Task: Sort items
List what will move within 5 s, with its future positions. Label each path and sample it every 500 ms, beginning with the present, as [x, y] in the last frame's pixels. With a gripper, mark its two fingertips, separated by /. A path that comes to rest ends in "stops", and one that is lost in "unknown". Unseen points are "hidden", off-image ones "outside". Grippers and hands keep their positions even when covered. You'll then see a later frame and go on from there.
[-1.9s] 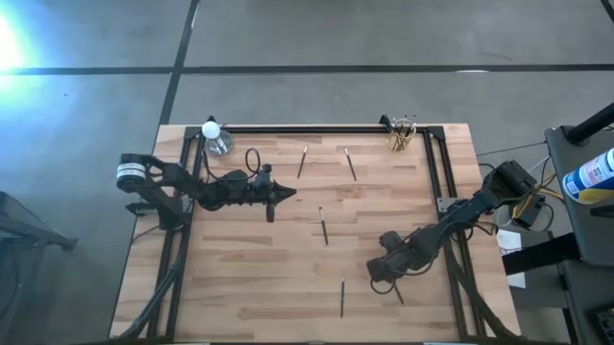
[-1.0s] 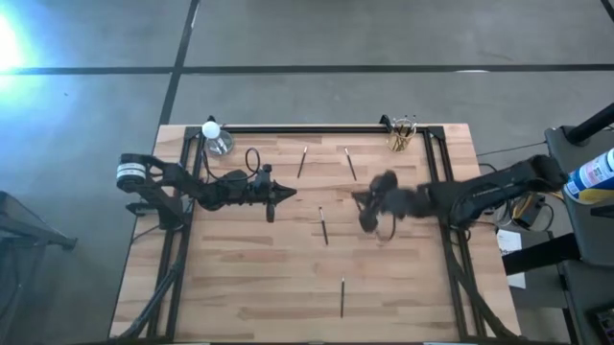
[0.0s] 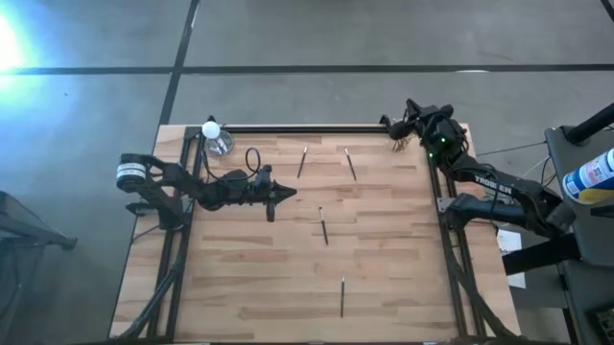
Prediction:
thin black paintbrush: [302, 162] [302, 162] [302, 162] [302, 162] [303, 162] [303, 161] [303, 161] [298, 166] [292, 171] [300, 174] [312, 177]
robot's left gripper: [297, 192]/[297, 192] [297, 190]/[297, 190] [305, 176]/[305, 176] [293, 166]/[297, 169] [287, 163]/[292, 166] [294, 163]/[299, 166] [296, 169]/[301, 173] [293, 174]/[294, 174] [286, 180]/[286, 180] [285, 187]/[285, 187] [301, 188]/[301, 188]
robot's right gripper: [408, 102]/[408, 101] [406, 114]/[406, 114] [401, 116]/[406, 114] [403, 118]/[406, 117] [387, 129]/[388, 128] [381, 136]/[381, 136] [381, 136]/[381, 136] [381, 136]/[381, 136] [380, 139]/[380, 139] [363, 162]/[364, 162] [339, 174]/[339, 168]

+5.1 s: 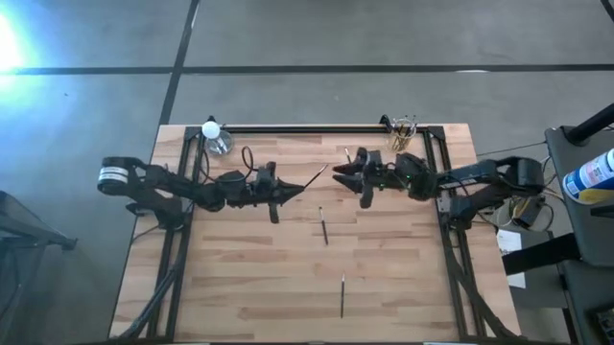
thin black paintbrush: [315, 177] [316, 178] [316, 177] [346, 149] [395, 128] [402, 131] stops
robot's left gripper: [303, 188]/[303, 188] [304, 188]/[304, 188] [303, 187]/[304, 189] [299, 188]/[300, 192] [295, 189]/[295, 193] [294, 192]/[294, 192] stops
robot's right gripper: [334, 175]/[333, 168] [317, 171]/[316, 164] [319, 167]/[319, 167] [348, 141]/[348, 141] [396, 109]/[396, 109] [402, 108]/[403, 108] [398, 119]/[399, 119] [399, 115]/[405, 113] [368, 137]/[368, 137] [350, 150]/[352, 149] [346, 150]/[350, 148]

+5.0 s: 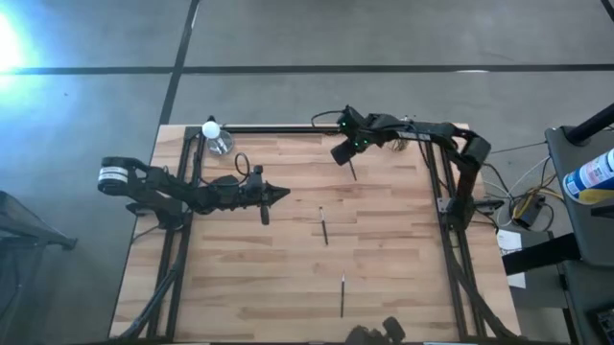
thin black paintbrush: [350, 164] [350, 164] [350, 164] [356, 163] [358, 155] [390, 142] [405, 135] [403, 135] hidden hidden [403, 135]
robot's left gripper: [290, 191]/[290, 191] [290, 192]/[290, 192] [290, 191]/[290, 191] [290, 192]/[290, 192] [290, 192]/[290, 192] [290, 192]/[290, 192] [290, 191]/[290, 191] [290, 191]/[290, 191] [293, 191]/[293, 191] [304, 197]/[306, 199] [317, 205]/[323, 207]
robot's right gripper: [346, 150]/[350, 148] [344, 150]/[349, 147] [343, 151]/[347, 149] [344, 149]/[344, 149] [345, 138]/[345, 138] [386, 113]/[386, 113] [410, 105]/[410, 105] [406, 120]/[408, 120] [401, 123]/[405, 121] [389, 157]/[389, 157] [390, 163]/[390, 163]

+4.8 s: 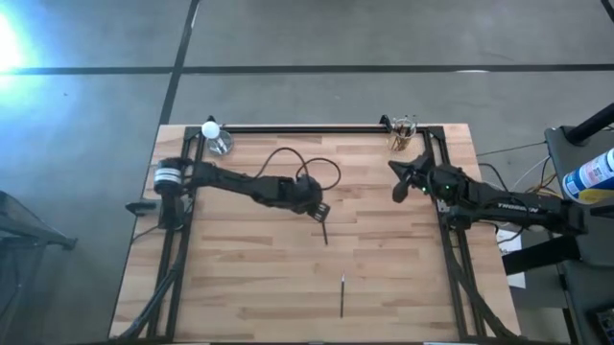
thin black paintbrush: [323, 225] [323, 225] [317, 223] [310, 216] [304, 206] [306, 197] [314, 192] [316, 191] [316, 192] [318, 191] [328, 182]
robot's left gripper: [312, 203]/[317, 206] [319, 207]/[325, 210] [321, 208]/[324, 209] [323, 198]/[323, 198] [314, 187]/[314, 187] [311, 180]/[311, 180] [322, 175]/[322, 175] [322, 175]/[322, 175] [322, 175]/[322, 175] [319, 173]/[320, 175] [302, 175]/[303, 180]
robot's right gripper: [389, 163]/[389, 163] [390, 164]/[390, 163] [389, 164]/[390, 163] [389, 164]/[390, 164] [384, 171]/[384, 171] [372, 180]/[372, 180] [356, 186]/[355, 180] [320, 191]/[319, 183] [316, 189]/[315, 186] [317, 188]/[317, 188] [325, 179]/[325, 178]

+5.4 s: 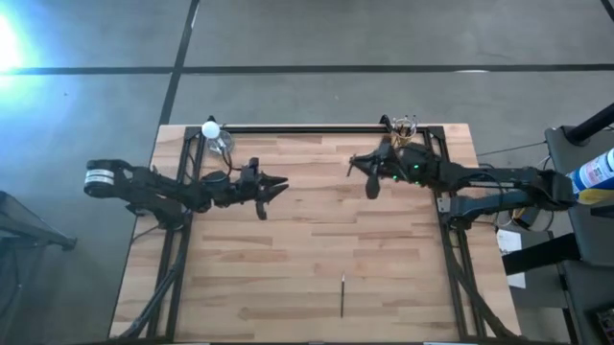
thin black paintbrush: [351, 165] [368, 155] [385, 144] [402, 134] stops
robot's left gripper: [288, 179]/[289, 184] [278, 185]/[278, 185] [278, 184]/[278, 184] [278, 185]/[278, 185] [278, 185]/[278, 185] [278, 185]/[278, 185] [278, 186]/[278, 186] [279, 190]/[279, 190] [278, 190]/[278, 190] [278, 190]/[278, 191] [278, 195]/[278, 196]
robot's right gripper: [350, 161]/[350, 160] [401, 120]/[402, 120] [405, 112]/[406, 112] [400, 119]/[403, 118] [401, 114]/[406, 112] [375, 140]/[375, 140] [349, 178]/[349, 178] [336, 197]/[336, 197] [338, 224]/[338, 224] [338, 262]/[343, 260] [342, 275]/[348, 274]

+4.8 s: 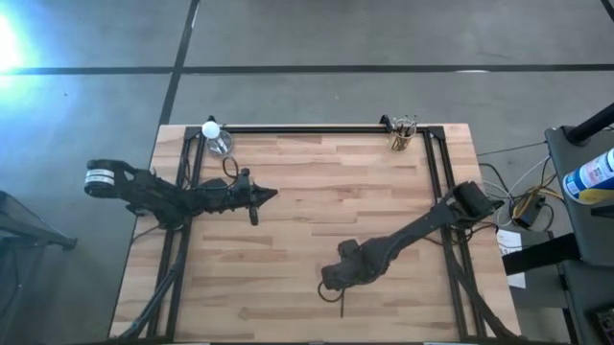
thin black paintbrush: [342, 296] [346, 295] [351, 283] [352, 252] [362, 200] [393, 139] [405, 135] stops
robot's left gripper: [278, 192]/[278, 193] [277, 198]/[277, 198] [277, 197]/[277, 198] [277, 197]/[277, 198] [277, 198]/[277, 198] [276, 193]/[276, 194] [278, 188]/[278, 189] [278, 187]/[278, 188] [279, 187]/[279, 187] [264, 181]/[264, 181] [256, 179]/[256, 179]
robot's right gripper: [342, 277]/[349, 276] [344, 273]/[347, 272] [348, 266]/[348, 266] [339, 245]/[339, 245] [347, 188]/[347, 188] [388, 118]/[388, 118] [416, 108]/[416, 108] [411, 113]/[411, 113] [407, 118]/[412, 118] [372, 157]/[372, 157] [376, 179]/[376, 179]

